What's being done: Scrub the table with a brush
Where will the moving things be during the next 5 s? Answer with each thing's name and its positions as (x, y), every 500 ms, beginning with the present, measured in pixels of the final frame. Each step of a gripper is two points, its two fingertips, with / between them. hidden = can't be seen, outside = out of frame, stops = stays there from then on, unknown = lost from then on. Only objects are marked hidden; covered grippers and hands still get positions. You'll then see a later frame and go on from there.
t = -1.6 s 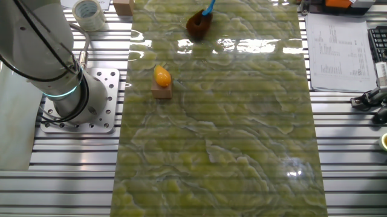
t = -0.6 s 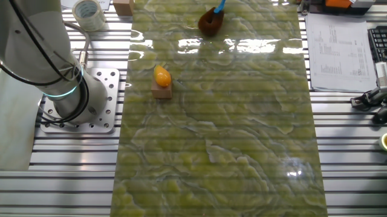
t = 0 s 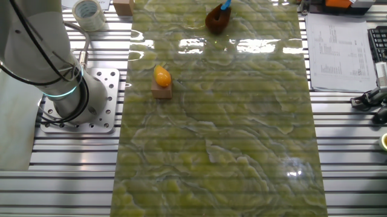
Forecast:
brown brush with blue handle: (220, 15) (217, 17) (213, 20) (210, 22) (203, 25) (200, 24) (197, 28) (193, 33) (192, 34) (195, 29) (198, 23)
black robot gripper: outside outside outside (220, 0)/(224, 1) (212, 0)/(218, 2) (211, 1)/(216, 2) (207, 3)/(213, 5) (203, 6)/(209, 9) (200, 8)/(206, 11) outside outside

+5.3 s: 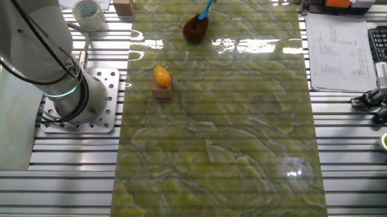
brown brush with blue handle: (198, 23) (193, 30) (197, 24) (201, 16) (202, 15) (208, 17) (216, 18) (223, 16) (224, 17) stops
black robot gripper: (209, 0)/(215, 1) (203, 4)/(209, 5) (208, 0)/(213, 1) outside outside outside outside outside outside outside (226, 8)/(231, 6)

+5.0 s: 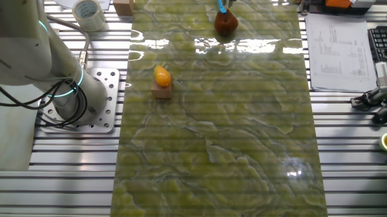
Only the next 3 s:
black robot gripper: (226, 8)/(231, 6) (227, 7)/(233, 4) (236, 12)/(249, 7) (248, 36)/(261, 33) (251, 41)/(264, 38) (254, 46)/(266, 44) (255, 49)/(268, 47)

